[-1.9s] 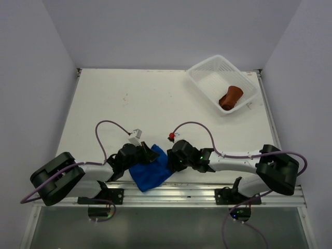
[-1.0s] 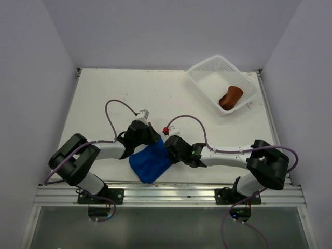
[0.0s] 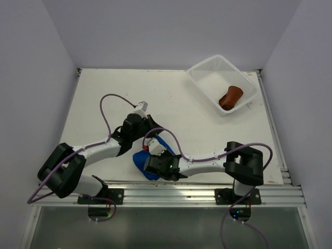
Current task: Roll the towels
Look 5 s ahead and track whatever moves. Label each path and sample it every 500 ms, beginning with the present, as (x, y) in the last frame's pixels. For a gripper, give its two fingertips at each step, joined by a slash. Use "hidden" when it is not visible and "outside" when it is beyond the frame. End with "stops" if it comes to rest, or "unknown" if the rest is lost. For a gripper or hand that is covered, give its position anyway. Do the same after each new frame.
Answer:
blue towel: (154, 158) (155, 160) (155, 161) (157, 162) (156, 163) (156, 163) (156, 163) (155, 163) (150, 165) (149, 165) (148, 167)
robot's left gripper: (163, 128)/(163, 128) (165, 139)/(165, 139) (163, 146)/(163, 146) (163, 148)/(163, 148) (163, 148)/(163, 148) (163, 148)/(163, 148) (163, 148)/(163, 148) (163, 147)/(163, 147) (156, 141)/(156, 141) (154, 136)/(154, 136) (156, 140)/(156, 140)
robot's right gripper: (170, 155)/(170, 155) (168, 157)/(168, 157) (169, 159)/(169, 159) (167, 161)/(174, 155) (175, 156)/(187, 153) (169, 160)/(179, 159) (173, 161)/(175, 160) (171, 163)/(173, 162) (166, 164)/(167, 162) (162, 167)/(164, 166) (160, 171)/(161, 170)

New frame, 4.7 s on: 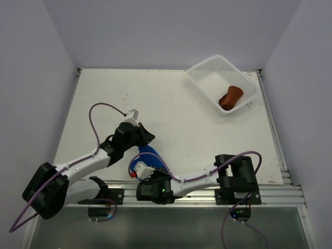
blue towel: (148, 165) (148, 169) (147, 172) (147, 171) (147, 171) (147, 171) (146, 171) (146, 171) (145, 171) (149, 164) (150, 161)
robot's left gripper: (154, 136)/(154, 136) (154, 144)/(154, 144) (157, 154)/(157, 154) (154, 158)/(154, 158) (154, 157)/(154, 157) (154, 157)/(154, 157) (154, 157)/(154, 157) (153, 157)/(153, 157) (152, 153)/(152, 153) (149, 138)/(154, 137) (142, 138)/(156, 135)
robot's right gripper: (161, 169)/(162, 168) (159, 173)/(159, 171) (157, 175)/(157, 174) (156, 176)/(157, 174) (157, 178)/(162, 170) (162, 166)/(173, 159) (153, 172)/(164, 164) (154, 174)/(160, 170) (155, 172)/(158, 171) (159, 165)/(162, 163) (160, 162)/(163, 160)

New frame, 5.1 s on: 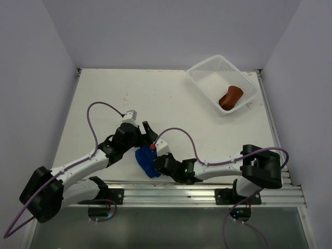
blue towel: (149, 161) (152, 159) (154, 158) (155, 156) (156, 155) (155, 157) (154, 158) (153, 159) (152, 159) (151, 160) (149, 160)
robot's left gripper: (142, 137)/(157, 135) (138, 136)/(153, 133) (146, 136)/(159, 135) (152, 144)/(162, 143) (151, 149)/(161, 148) (149, 151)/(159, 150) (149, 152)/(158, 151) (148, 153)/(157, 152) (147, 154)/(155, 153) (145, 155)/(154, 154) (141, 157)/(150, 155)
robot's right gripper: (160, 162)/(163, 160) (161, 160)/(164, 158) (159, 161)/(162, 159) (159, 161)/(161, 159) (160, 162)/(162, 160) (157, 166)/(167, 158) (157, 163)/(169, 156) (154, 163)/(166, 158) (152, 168)/(163, 163) (153, 168)/(162, 164) (150, 170)/(157, 166)

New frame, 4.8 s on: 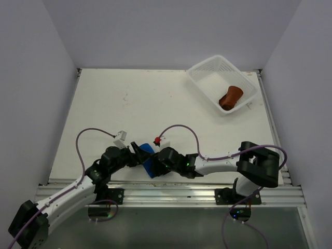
blue towel: (150, 160) (147, 161) (151, 159) (159, 152) (169, 139) (179, 113) (196, 78) (209, 70) (213, 75) (214, 79) (215, 80)
robot's left gripper: (142, 156)/(151, 154) (135, 159)/(145, 156) (128, 152)/(140, 148) (129, 150)/(142, 147) (131, 146)/(145, 144) (132, 146)/(145, 144) (134, 145)/(148, 143) (139, 143)/(154, 141) (142, 141)/(156, 140) (146, 139)/(160, 138) (146, 140)/(160, 139)
robot's right gripper: (150, 170)/(159, 166) (150, 170)/(156, 166) (155, 167)/(161, 164) (163, 161)/(169, 158) (173, 147)/(179, 145) (177, 122)/(184, 120) (193, 82)/(199, 82) (209, 76)/(215, 77) (206, 78)/(211, 81) (211, 86)/(216, 88) (209, 84)/(222, 90)

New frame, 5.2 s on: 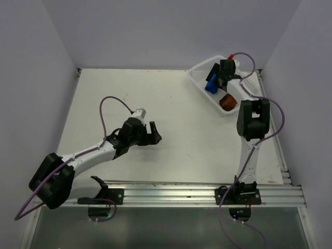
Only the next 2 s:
robot's left gripper: (146, 138)/(161, 138) (142, 110)/(159, 110) (107, 94)/(128, 93) (109, 102)/(129, 102) (107, 102)/(128, 102)
robot's right gripper: (210, 80)/(223, 87) (205, 74)/(221, 80) (203, 93)/(222, 95) (206, 117)/(225, 118) (205, 118)/(224, 119)

